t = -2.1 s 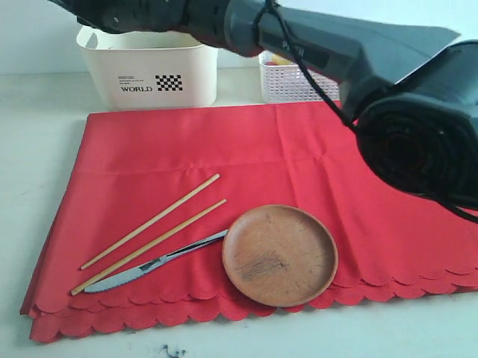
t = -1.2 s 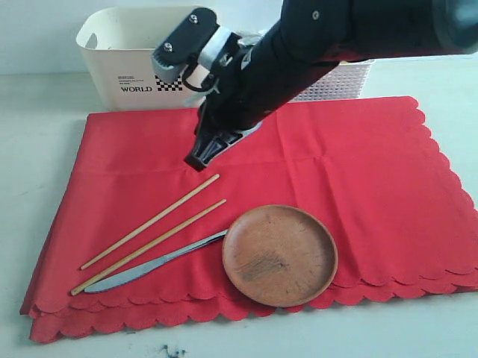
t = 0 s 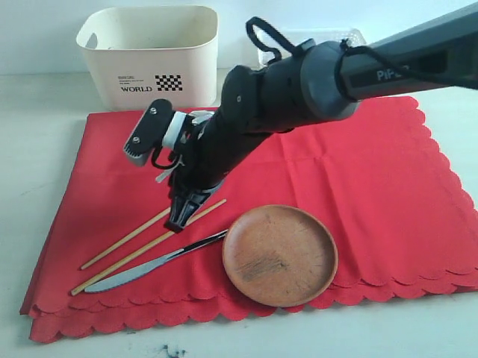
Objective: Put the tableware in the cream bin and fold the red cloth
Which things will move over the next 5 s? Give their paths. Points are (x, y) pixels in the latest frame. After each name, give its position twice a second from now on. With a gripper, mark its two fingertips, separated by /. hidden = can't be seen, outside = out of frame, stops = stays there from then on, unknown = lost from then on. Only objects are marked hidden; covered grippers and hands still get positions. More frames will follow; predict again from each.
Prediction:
wooden chopstick: (150, 222) (150, 222) (152, 220) (155, 219) (154, 208) (140, 168) (113, 95) hidden hidden hidden hidden
wooden chopstick: (149, 247) (149, 247) (151, 237) (154, 224) (155, 211) (140, 172) (114, 97) hidden hidden hidden hidden
robot's right gripper: (172, 199)/(176, 191) (156, 239)/(165, 193) (151, 246)/(155, 202) (153, 227)/(154, 217) (153, 215)/(153, 211) (142, 186)/(143, 182) (79, 24)/(82, 20) outside outside outside outside

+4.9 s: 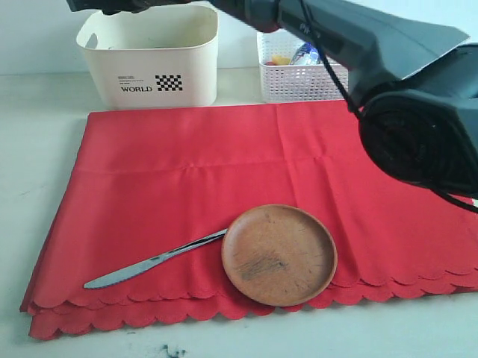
silver table knife: (155, 260) (155, 260) (155, 260) (155, 260) (155, 260) (155, 260) (156, 266) (158, 227) (105, 84) hidden hidden
robot's right gripper: outside (135, 67)/(136, 67) (147, 81)/(147, 81) (175, 143)/(175, 142) (163, 229)/(163, 228) (172, 251)/(174, 228) (181, 267)/(182, 245) (174, 229)/(174, 221) (123, 90)/(127, 82) outside outside

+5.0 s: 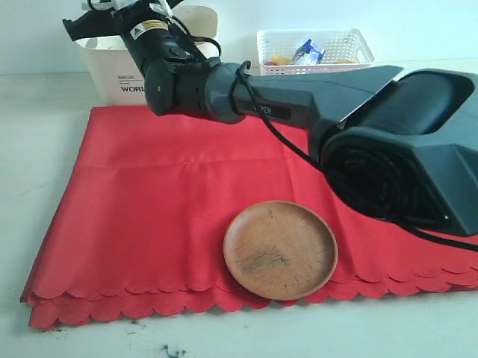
round brown wooden plate: (280, 250) (280, 250) (280, 250) (280, 250) (280, 250) (280, 250) (280, 250) (280, 250) (280, 250) (276, 248) (264, 223)
robot's right gripper: outside outside outside (91, 9)/(128, 7) (52, 42)/(88, 28) (98, 103)/(129, 82) (228, 172)/(256, 149) (299, 230)/(322, 214) (297, 230)/(322, 216) (306, 223)/(313, 219) (294, 178)/(296, 177)

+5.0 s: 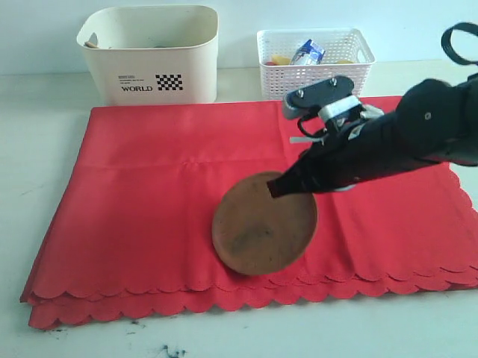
round brown wooden plate: (264, 223) (259, 206) (259, 206) (251, 196) (232, 172) (216, 80) (205, 0) (181, 2) (174, 51) stops
robot's right gripper: (294, 178)/(296, 177) (308, 184)/(308, 183) (300, 188)/(315, 187) (272, 200)/(290, 198) (264, 184)/(268, 184) (266, 70)/(270, 72) outside outside outside outside (334, 9)/(346, 13)

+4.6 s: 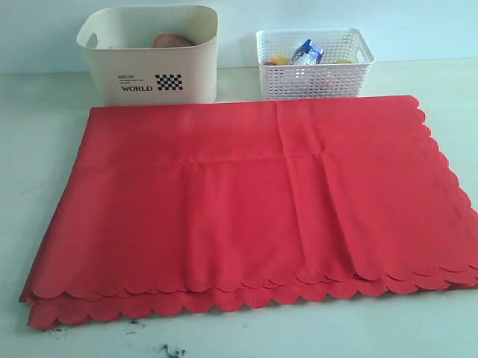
red scalloped cloth: (251, 208) (251, 208) (251, 208) (251, 208) (251, 208) (251, 208) (245, 210) (232, 213) (206, 217) (204, 217) (239, 210)
robot's left gripper: outside outside outside outside outside (55, 194)/(110, 196) (85, 202)/(111, 203) (50, 212)/(53, 212) (14, 193)/(17, 193) (53, 173)/(56, 173) (205, 126)/(207, 127)
robot's right gripper: outside (352, 36)/(365, 39) (398, 152)/(415, 153) (355, 182)/(369, 182) (343, 190)/(356, 190) (343, 190)/(355, 190) (343, 190)/(355, 190) (343, 190)/(355, 190) (336, 170)/(342, 169) (327, 202)/(327, 202) (328, 203)/(329, 203)

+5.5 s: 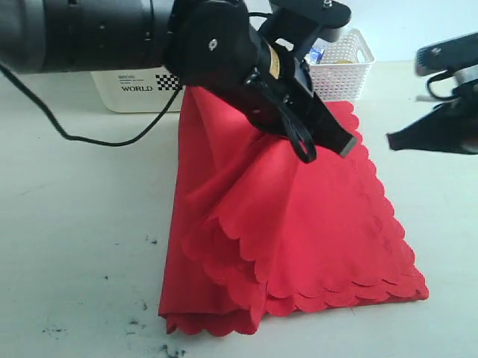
red scalloped cloth: (284, 213) (299, 216) (320, 217) (325, 216) (326, 213) (326, 211) (326, 213) (326, 214) (328, 213) (364, 210) (400, 207)
robot's left gripper: (328, 131)/(330, 133) (390, 148)/(393, 150) (303, 108)/(316, 118) (248, 169)/(249, 170) (246, 201)/(246, 202) (248, 163)/(249, 163) (245, 134)/(246, 134) (214, 141)/(215, 141) (116, 84)/(117, 85) (107, 89)/(108, 90) (107, 91)/(108, 92)
robot's right gripper: (437, 120)/(438, 120) (473, 95)/(474, 95) (456, 100)/(457, 100) (342, 157)/(342, 157) (378, 103)/(378, 103) (374, 53)/(375, 53) (314, 125)/(314, 125) (312, 64)/(312, 64) (270, 176)/(270, 176) (314, 179)/(314, 179) (443, 180)/(443, 180)

